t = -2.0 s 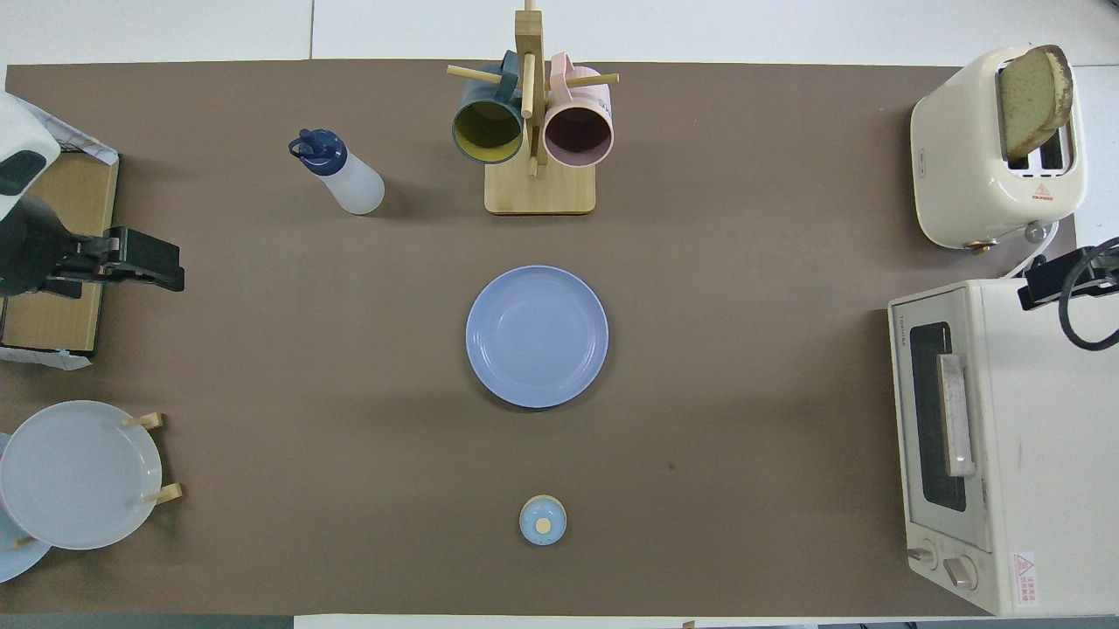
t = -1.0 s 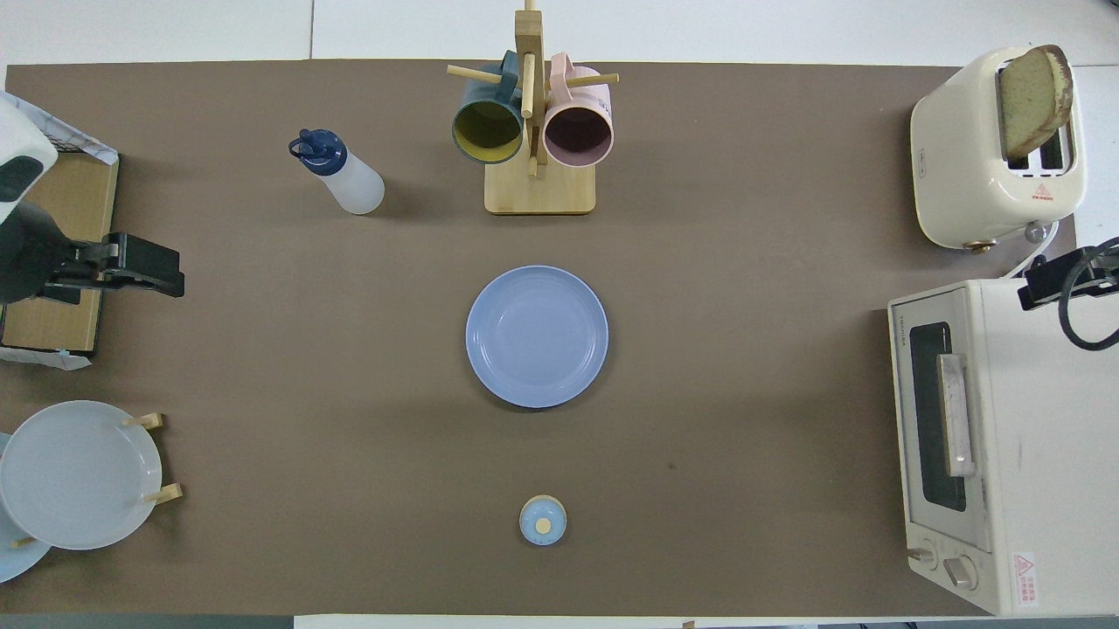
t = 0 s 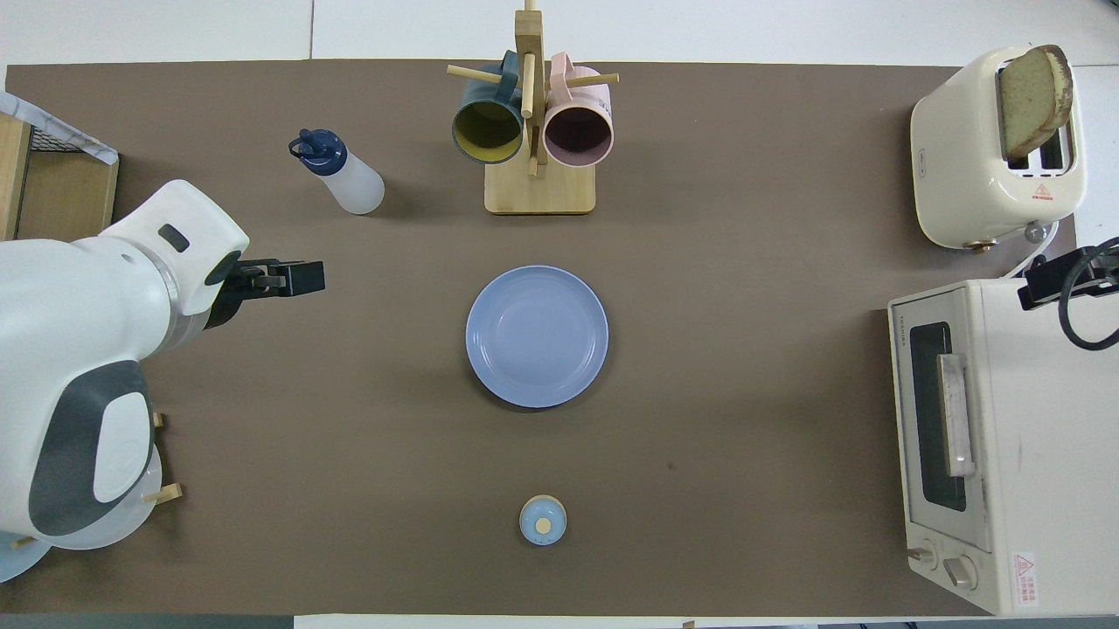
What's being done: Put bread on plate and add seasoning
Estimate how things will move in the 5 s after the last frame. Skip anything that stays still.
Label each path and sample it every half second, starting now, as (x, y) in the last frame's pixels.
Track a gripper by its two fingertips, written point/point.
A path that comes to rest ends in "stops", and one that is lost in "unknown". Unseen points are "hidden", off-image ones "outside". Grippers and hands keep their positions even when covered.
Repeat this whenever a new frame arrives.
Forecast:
slice of bread: (1030, 105) (1030, 105) (1030, 105) (1030, 105) (1030, 105) (1030, 105) (1030, 105) (1030, 105) (1027, 105) (1040, 106) (911, 160)
robot's left gripper: (306, 265)/(226, 268) (341, 268)/(270, 269) (372, 264)/(307, 260) (377, 261)/(313, 255) (380, 249)/(317, 245) (371, 222)/(309, 219) (370, 205)/(307, 201) (369, 189)/(305, 187) (372, 183)/(308, 181) (365, 172)/(301, 174) (364, 163)/(299, 166)
robot's right gripper: outside/(1027, 298) outside/(1027, 298) outside/(1027, 298) (1115, 284)/(1021, 294) (1116, 160)/(1021, 185) outside/(1052, 112) (1110, 60)/(1027, 85) (1086, 71)/(1022, 91) (1060, 80)/(1046, 85) (1085, 72)/(1079, 75) (944, 117)/(938, 121)

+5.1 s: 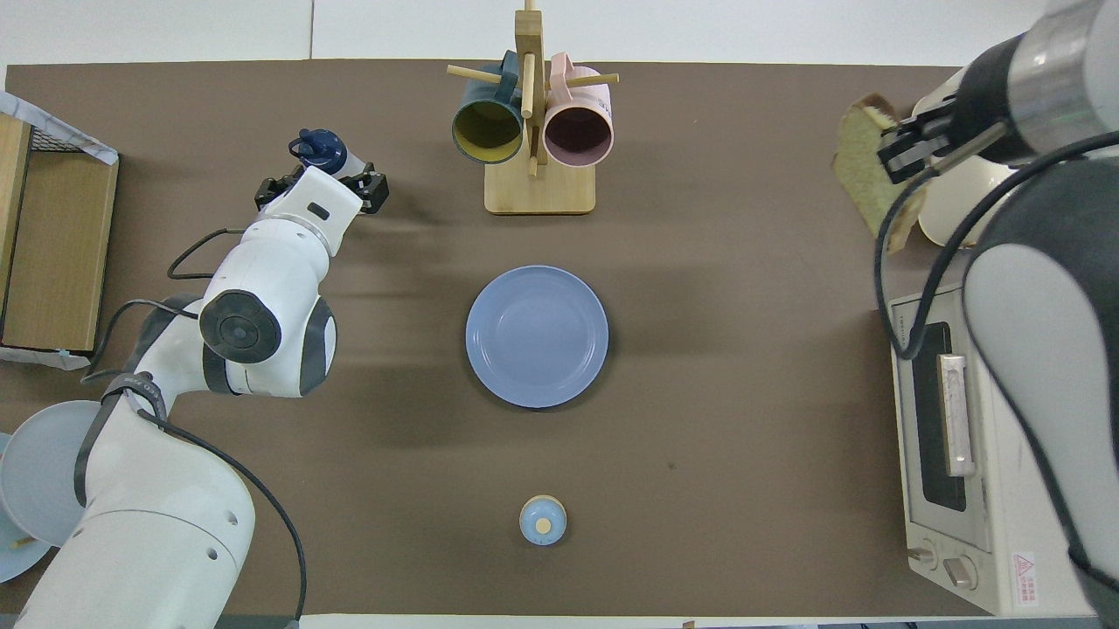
slice of bread: (878, 173) (664, 266) (546, 310) (502, 312) (513, 311) (529, 319) (528, 328) (533, 327) (544, 329) (555, 332) (556, 332)
squeeze bottle with blue cap: (343, 175) (343, 175) (343, 175) (342, 174) (339, 171) (333, 162) (319, 142) (304, 137) (279, 160) (260, 220) (254, 293)
robot's left gripper: (364, 163)/(300, 167) (365, 154)/(301, 159) (365, 154)/(300, 159) (364, 154)/(303, 160) (352, 152)/(319, 155) (343, 144)/(312, 148) (330, 121)/(298, 127) (322, 108)/(288, 112) (290, 143)/(253, 139) (279, 204)/(244, 192) (262, 289)/(232, 265)
robot's right gripper: (887, 139)/(880, 143) (683, 236)/(678, 237) (546, 301)/(540, 301) (520, 293)/(515, 292) (536, 291)/(531, 289) (551, 304)/(546, 303) (546, 313)/(541, 313) (557, 316)/(553, 315) (587, 310)/(550, 306) (621, 297)/(561, 296) (649, 273)/(590, 273)

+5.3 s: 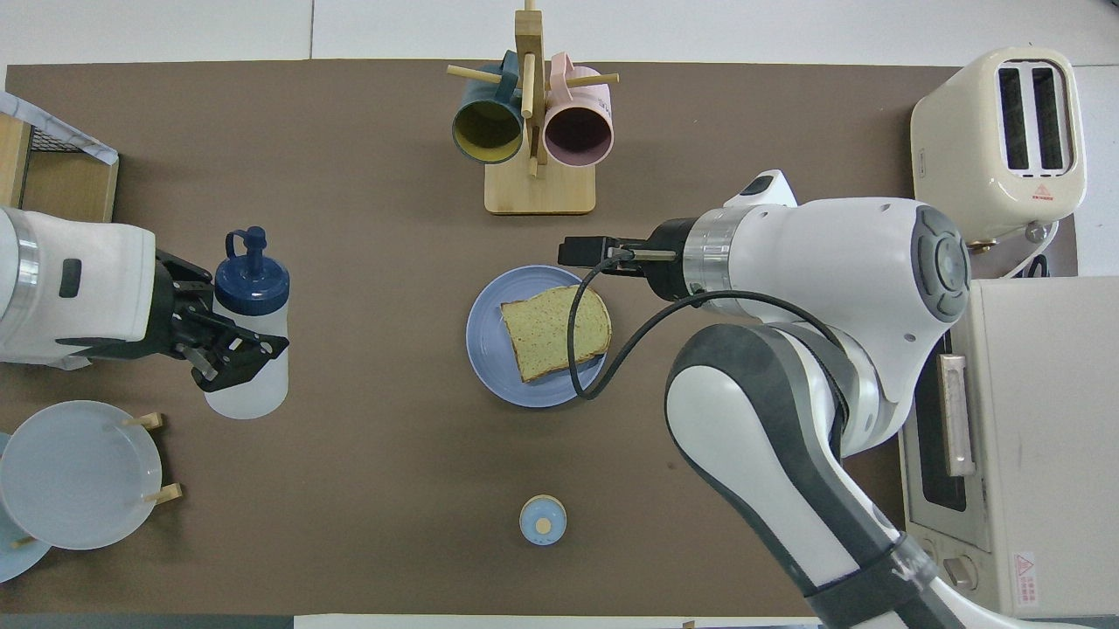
squeeze bottle with blue cap: (250, 337) (277, 379) (297, 410) (305, 414) (306, 414) stops
robot's left gripper: (272, 341)/(248, 310) (305, 402)/(290, 368) (309, 427)/(298, 389) (311, 435)/(302, 398) (312, 437)/(303, 400) (312, 437)/(304, 400) (313, 437)/(304, 401) stops
robot's right gripper: (628, 263)/(564, 255) (597, 275)/(526, 248) (501, 337)/(436, 313) (429, 345)/(366, 330) (403, 338)/(362, 327) (384, 358)/(342, 350) (377, 354)/(348, 349) (370, 349)/(361, 347) (381, 331)/(375, 330) (405, 295)/(399, 293) (488, 281)/(401, 256)

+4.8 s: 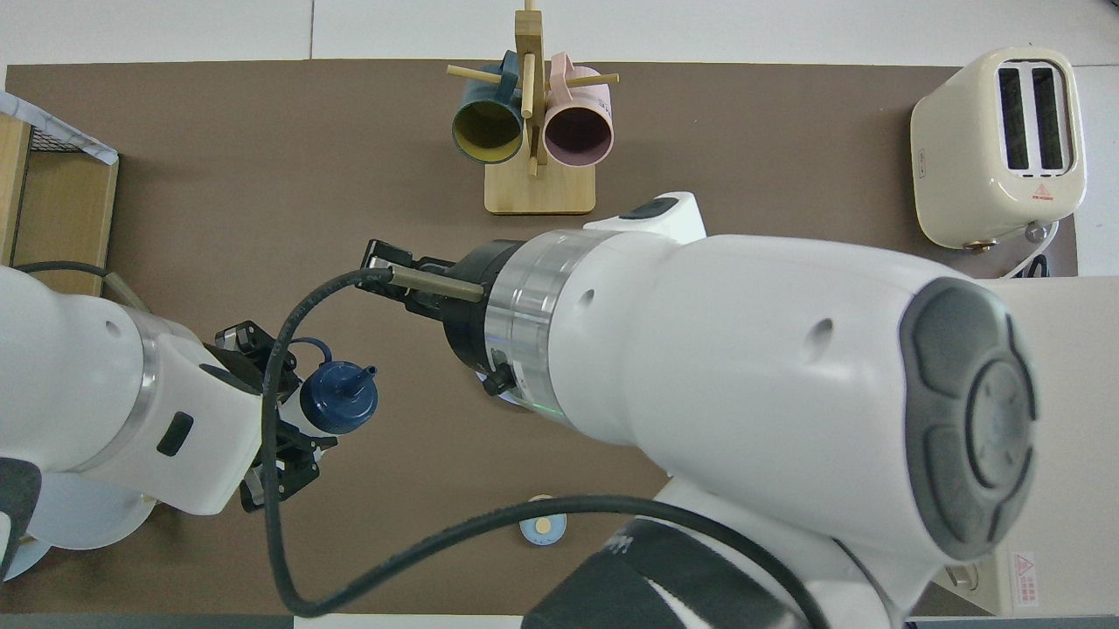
squeeze bottle with blue cap: (313, 419) (323, 419) (348, 414) (382, 392) (414, 373) (440, 368) (446, 368) (439, 353) (431, 339) (428, 329) (414, 308)
robot's left gripper: (321, 439)/(313, 403) (323, 438)/(315, 402) (349, 446)/(337, 411) (381, 413)/(369, 380) (412, 392)/(401, 361) (457, 375)/(447, 347) (443, 370)/(437, 343) (434, 357)/(432, 330) (417, 342)/(416, 315) (421, 332)/(422, 307) (408, 311)/(409, 286)
robot's right gripper: (435, 290)/(387, 274) (626, 245)/(533, 227) (876, 229)/(789, 225) (1048, 256)/(946, 248) (1054, 252)/(952, 249) (1051, 263)/(950, 260) (1083, 272)/(981, 265) (1090, 275)/(989, 268) (1109, 280)/(1011, 271) stops

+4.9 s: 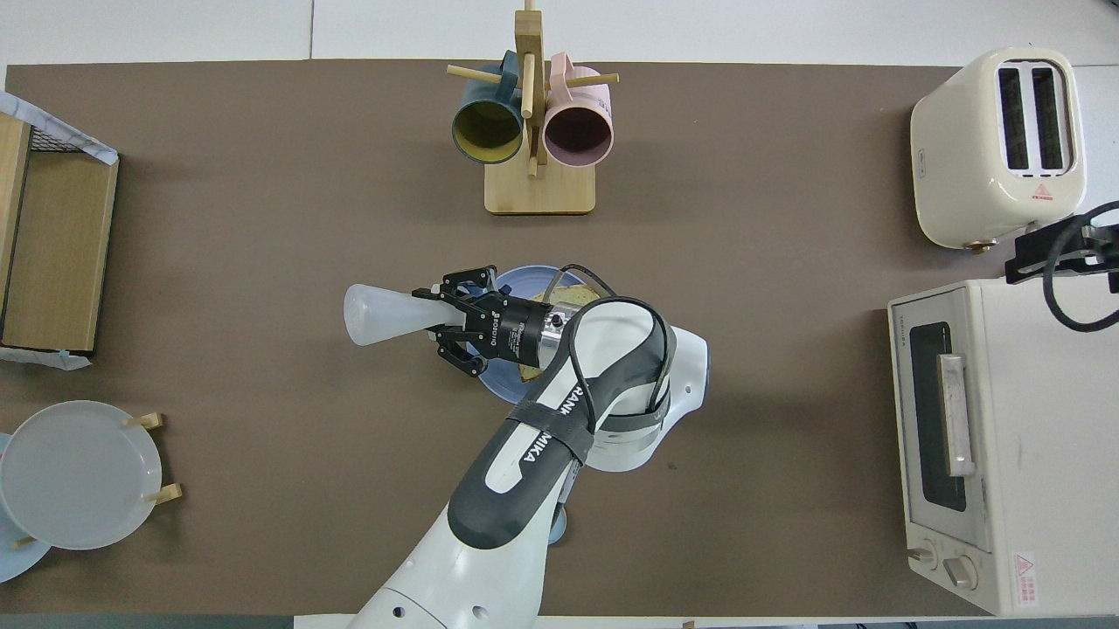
squeeze bottle with blue cap: (420, 314) (403, 297) (421, 314) (467, 361) (448, 346) (404, 298) (412, 301) (471, 358) (456, 350) (403, 318) (341, 288)
robot's left gripper: (411, 316)/(412, 291) (382, 291)/(382, 265) (408, 307)/(410, 282) (463, 362)/(467, 337) (445, 350)/(447, 324) (390, 297)/(390, 271) (406, 302)/(406, 277) (466, 359)/(468, 335) (451, 347)/(448, 320) (415, 319)/(404, 292) (349, 281)/(328, 253)

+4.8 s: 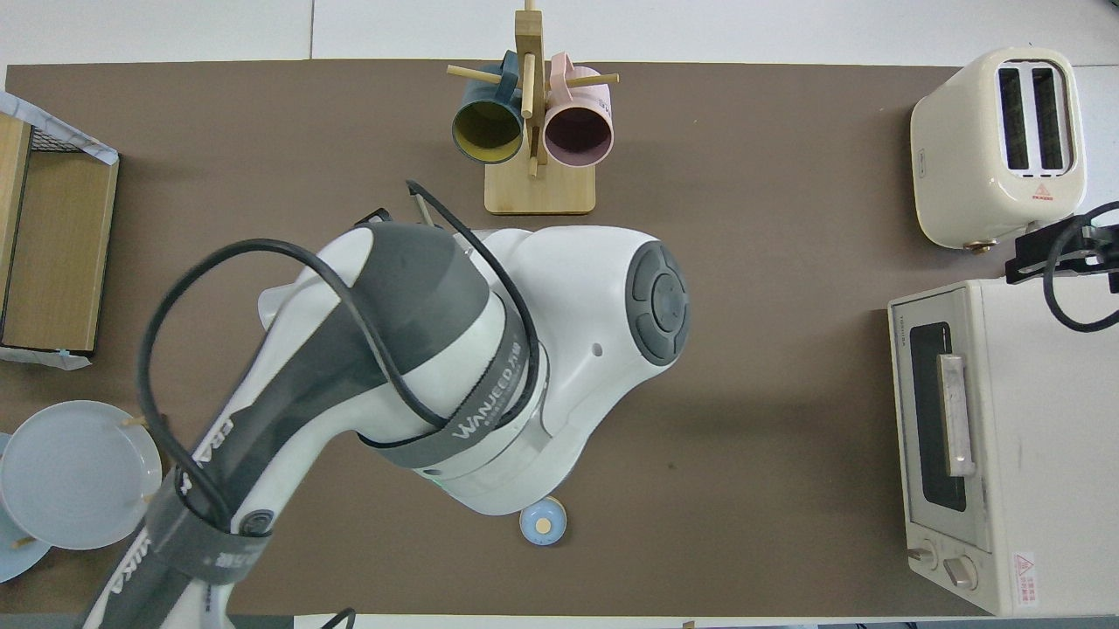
squeeze bottle with blue cap: (341, 288) hidden (210, 217) (217, 187) (232, 177) (258, 178) (291, 176) (316, 178) (325, 184) (330, 193) (329, 197)
robot's left gripper: (364, 293)/(346, 265) (298, 258)/(270, 232) (236, 220)/(202, 199) (230, 183)/(197, 170) (242, 165)/(210, 158) (264, 161)/(235, 158) (302, 158)/(275, 156) (321, 160)/(296, 159) (331, 170)/(306, 169) (335, 177)/(311, 176) (336, 178)/(310, 176)

